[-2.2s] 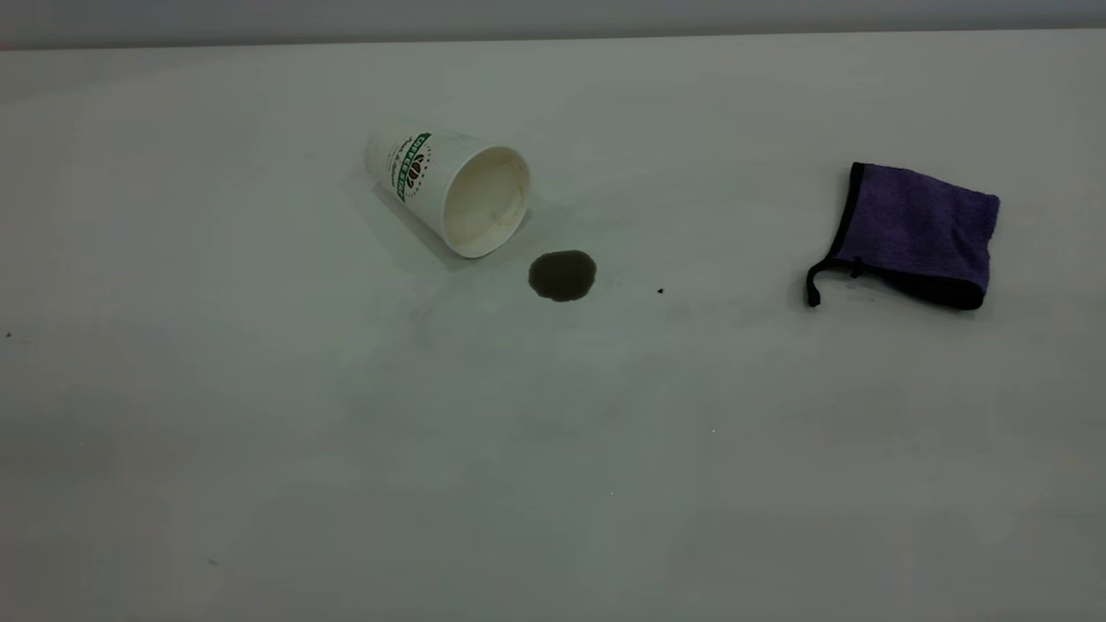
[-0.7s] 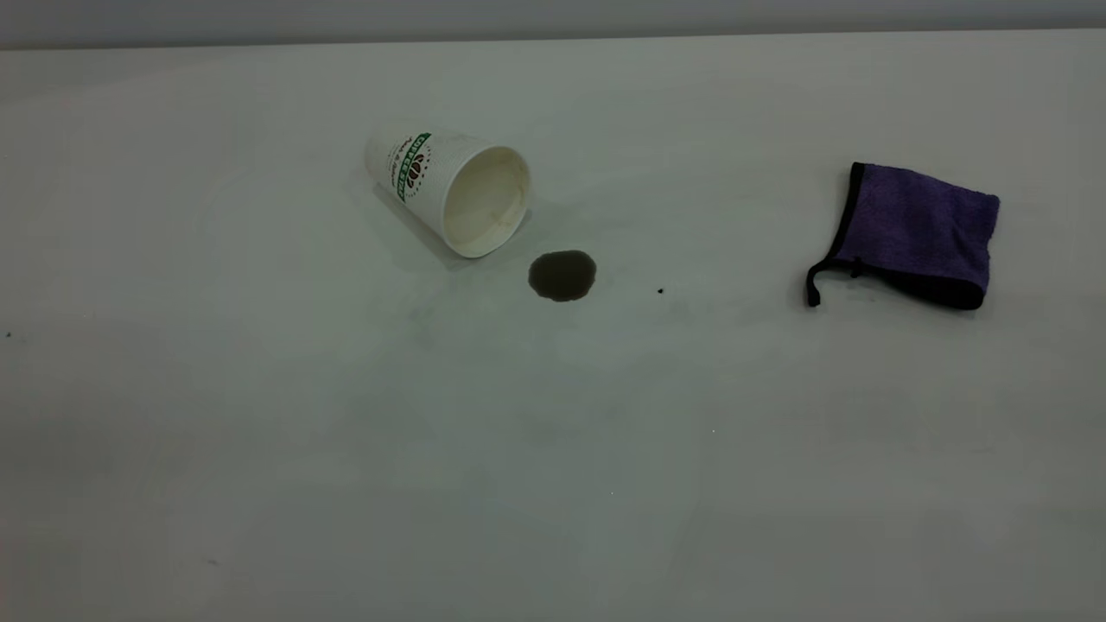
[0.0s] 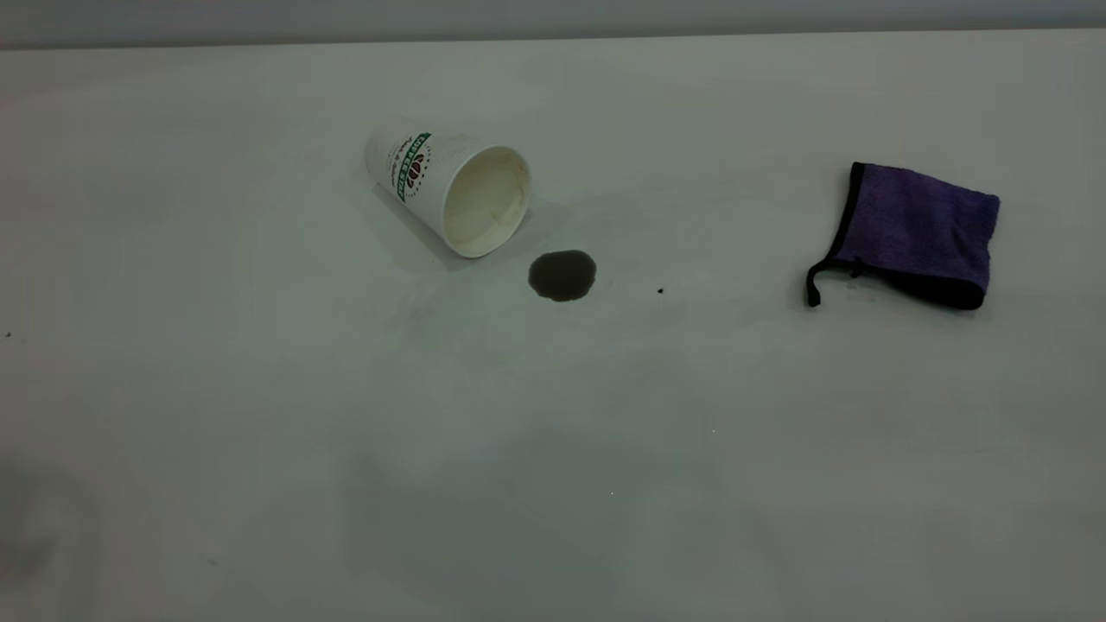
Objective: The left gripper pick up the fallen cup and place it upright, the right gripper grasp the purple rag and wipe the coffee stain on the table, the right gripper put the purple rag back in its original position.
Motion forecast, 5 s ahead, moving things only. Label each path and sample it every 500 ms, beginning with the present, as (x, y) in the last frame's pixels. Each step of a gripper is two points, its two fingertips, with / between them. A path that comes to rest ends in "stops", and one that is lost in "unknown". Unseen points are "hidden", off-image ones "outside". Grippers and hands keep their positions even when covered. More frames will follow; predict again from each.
white paper cup: (449, 190) (449, 190) (449, 190) (447, 172) (440, 109) (431, 52) (421, 41) (426, 116) (425, 126) stops
robot's left gripper: outside outside (356, 31)/(434, 115) (427, 109)/(478, 184) (444, 98)/(457, 130) outside outside (382, 81)/(389, 81) (354, 37)/(418, 43) outside outside

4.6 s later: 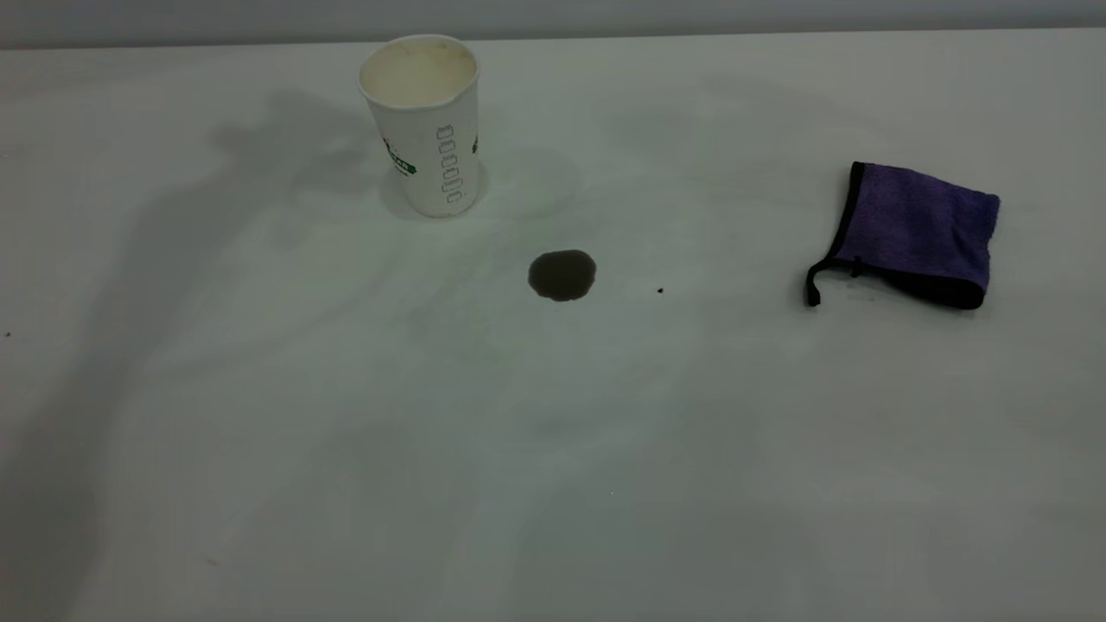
robot's right gripper: outside outside outside outside outside outside outside outside outside outside (933, 172)/(1022, 153)

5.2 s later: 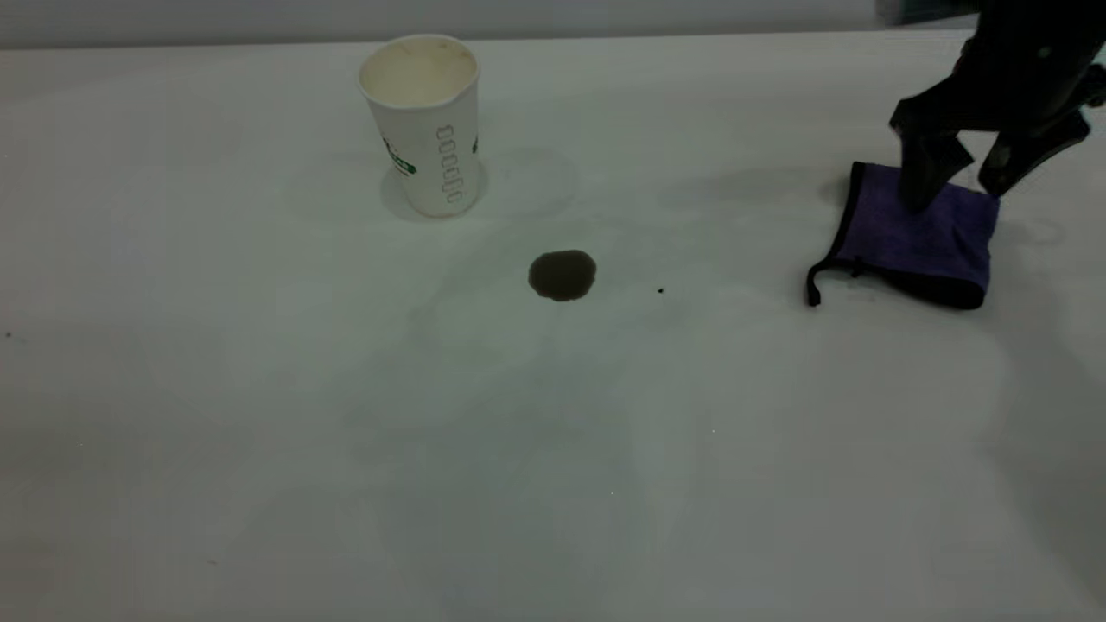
purple rag with black trim: (916, 235) (916, 235) (887, 234) (632, 287) (495, 308) (544, 289) (636, 266) (633, 236) (893, 187) (947, 190) (954, 190)
robot's right gripper: (915, 193)/(999, 174) (896, 241)/(970, 224) (884, 241)/(891, 239) (612, 278)/(619, 275) (457, 301)/(464, 297) (596, 250)/(603, 249) (616, 275)/(623, 274) (638, 225)/(645, 224) (913, 186)/(927, 186) outside outside

